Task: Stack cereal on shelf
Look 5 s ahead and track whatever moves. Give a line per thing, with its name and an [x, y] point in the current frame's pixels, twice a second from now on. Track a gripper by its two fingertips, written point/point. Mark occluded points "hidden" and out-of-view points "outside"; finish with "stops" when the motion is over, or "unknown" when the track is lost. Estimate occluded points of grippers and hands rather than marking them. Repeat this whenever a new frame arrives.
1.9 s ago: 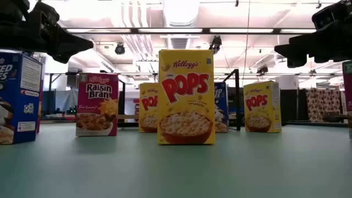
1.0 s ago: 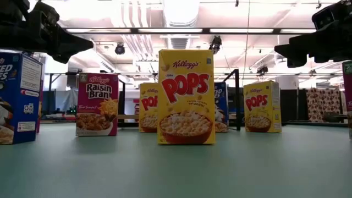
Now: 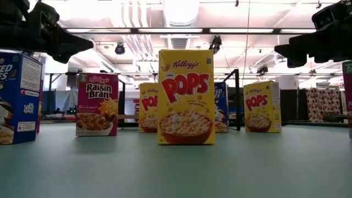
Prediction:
robot's left gripper: [92, 46]/[92, 45] [92, 46]/[92, 45] [92, 46]/[92, 45] [92, 46]/[92, 45] [91, 22]/[90, 19] [91, 21]/[90, 19] [92, 11]/[92, 8] [92, 9]/[92, 7] stops
robot's right gripper: [289, 54]/[276, 60] [289, 54]/[276, 60] [289, 54]/[276, 60] [288, 51]/[275, 59] [280, 40]/[271, 54] [270, 31]/[266, 45] [242, 16]/[241, 29] [221, 27]/[225, 39] [268, 60]/[276, 62] [257, 75]/[264, 76] [257, 87]/[268, 87]

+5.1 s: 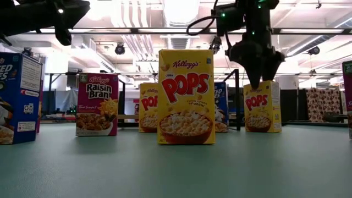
yellow Corn Pops box: [262, 107] [263, 95] [241, 50] [192, 21] [170, 40] hidden hidden hidden hidden hidden hidden
robot's left gripper: [91, 7]/[91, 5] [92, 8]/[91, 6] [92, 8]/[91, 5] [90, 5]/[90, 2] [89, 3]/[89, 1] [90, 5]/[90, 3] [90, 5]/[90, 3] [90, 5]/[90, 3] [90, 5]/[90, 3] [94, 10]/[93, 8] [99, 8]/[98, 5]
robot's right gripper: [256, 90]/[266, 90] [260, 89]/[264, 89] [255, 35]/[258, 39] [190, 2]/[192, 8] [178, 62]/[178, 63] [179, 88]/[179, 88] [176, 87]/[177, 86] [173, 86]/[175, 85] [176, 86]/[177, 84] [178, 60]/[178, 63] [185, 46]/[182, 51]

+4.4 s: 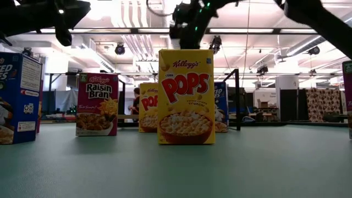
robot's left gripper: [92, 8]/[92, 6] [98, 9]/[97, 7] [115, 6]/[114, 4] [156, 20]/[156, 18] [169, 57]/[169, 57] [175, 88]/[176, 88] [173, 93]/[173, 94] [170, 96]/[171, 97] [174, 61]/[174, 61] [151, 27]/[150, 26] [134, 24]/[134, 23]
robot's right gripper: [179, 66]/[180, 69] [180, 48]/[178, 52] [209, 37]/[204, 43] [244, 7]/[235, 14] outside/[245, 9] outside/[245, 9] [251, 5]/[242, 14] [251, 5]/[242, 13] [241, 22]/[237, 30] [228, 15]/[227, 25] [215, 32]/[218, 39]

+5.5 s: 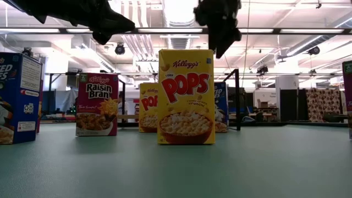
blue Frosted Flakes box: [212, 107] [212, 107] [212, 107] [209, 105] hidden hidden [206, 98] [205, 102] stops
robot's left gripper: [134, 27]/[134, 26] [134, 30]/[134, 28] [135, 32]/[135, 31] [135, 32]/[135, 31] [135, 31]/[135, 29] [136, 31]/[135, 29] [136, 30]/[135, 29] [136, 30]/[135, 28] [136, 29]/[136, 28] [136, 29]/[136, 27] [141, 37]/[141, 36]
robot's right gripper: [212, 55]/[217, 60] [214, 83]/[216, 86] [209, 90]/[211, 92] [208, 93]/[208, 93] [193, 57]/[194, 57] [203, 70]/[202, 69] [208, 86]/[208, 86] [206, 89]/[205, 88] [207, 89]/[206, 88] [206, 70]/[206, 70] [204, 43]/[203, 47]

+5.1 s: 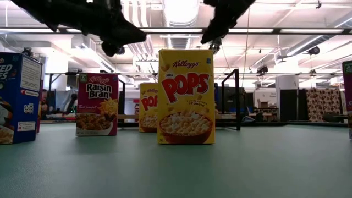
robot's left gripper: [146, 38]/[146, 36] [165, 62]/[166, 61] [170, 90]/[170, 90] [166, 98]/[167, 98] [166, 97]/[167, 97] [171, 92]/[172, 92] [174, 96]/[175, 96] [166, 88]/[167, 87] [166, 54]/[166, 54] [145, 31]/[144, 29] [127, 42]/[126, 41]
robot's right gripper: [203, 39]/[201, 43] [207, 25]/[203, 30] [213, 27]/[208, 33] [213, 28]/[208, 34] [213, 29]/[208, 34] [213, 29]/[208, 34] [213, 29]/[208, 34] [214, 31]/[209, 36] [213, 29]/[208, 33] [209, 21]/[205, 27] [200, 23]/[203, 26]

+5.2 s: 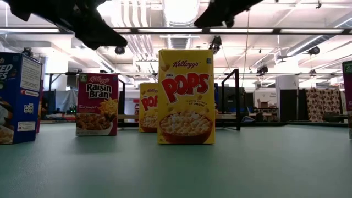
robot's left gripper: [125, 44]/[125, 43] [124, 47]/[124, 46] [124, 48]/[123, 47] [121, 54]/[121, 52] [117, 57]/[115, 50] [127, 57]/[125, 50] [152, 62]/[152, 59] [159, 79]/[157, 76] [159, 98]/[156, 99] [158, 98]/[157, 98] [166, 82]/[165, 81]
robot's right gripper: [193, 28]/[195, 29] [172, 62]/[172, 62] [161, 82]/[161, 82] [159, 65]/[159, 65] [176, 49]/[176, 49] [193, 40]/[193, 40] [199, 38]/[199, 38] [206, 39]/[206, 39] [209, 41]/[209, 41] [210, 43]/[210, 43] [212, 40]/[212, 40]

